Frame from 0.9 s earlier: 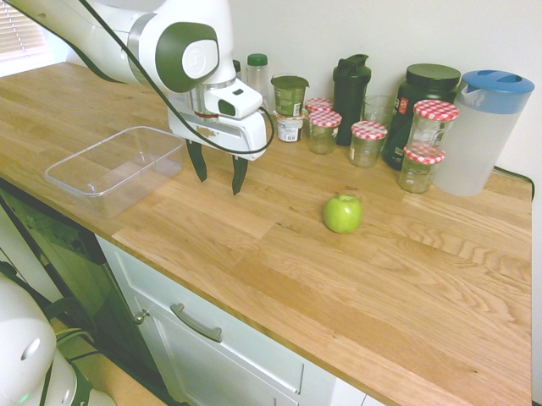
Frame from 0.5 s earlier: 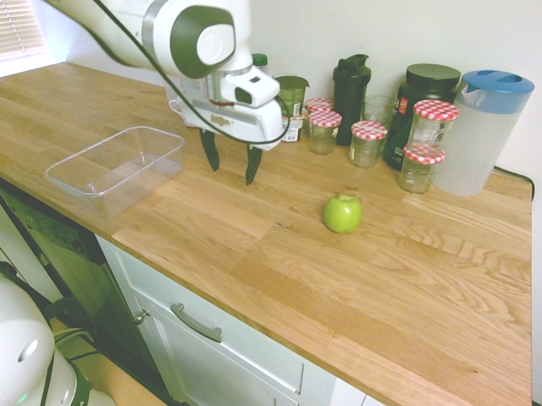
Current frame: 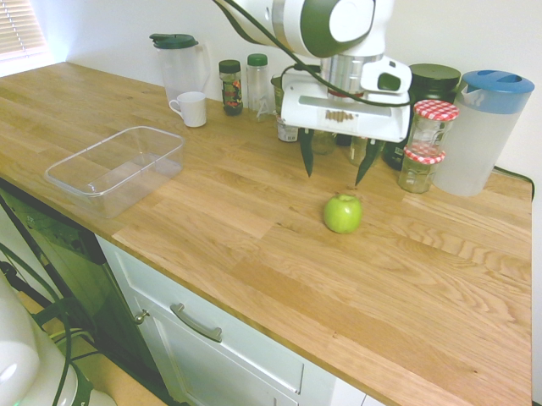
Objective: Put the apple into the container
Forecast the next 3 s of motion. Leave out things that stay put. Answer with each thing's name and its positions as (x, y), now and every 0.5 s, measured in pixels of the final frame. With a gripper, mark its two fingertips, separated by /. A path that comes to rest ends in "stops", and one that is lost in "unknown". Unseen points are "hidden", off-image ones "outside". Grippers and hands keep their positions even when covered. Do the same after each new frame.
green apple: (342, 213) (342, 213) (342, 213) (319, 199) (215, 126) (141, 117) (131, 147)
gripper: (362, 185)/(317, 177) (372, 207)/(328, 202) (371, 216)/(328, 212) (359, 218)/(323, 214) (259, 112)/(226, 108) (144, 122)/(114, 121) (147, 158)/(119, 156)

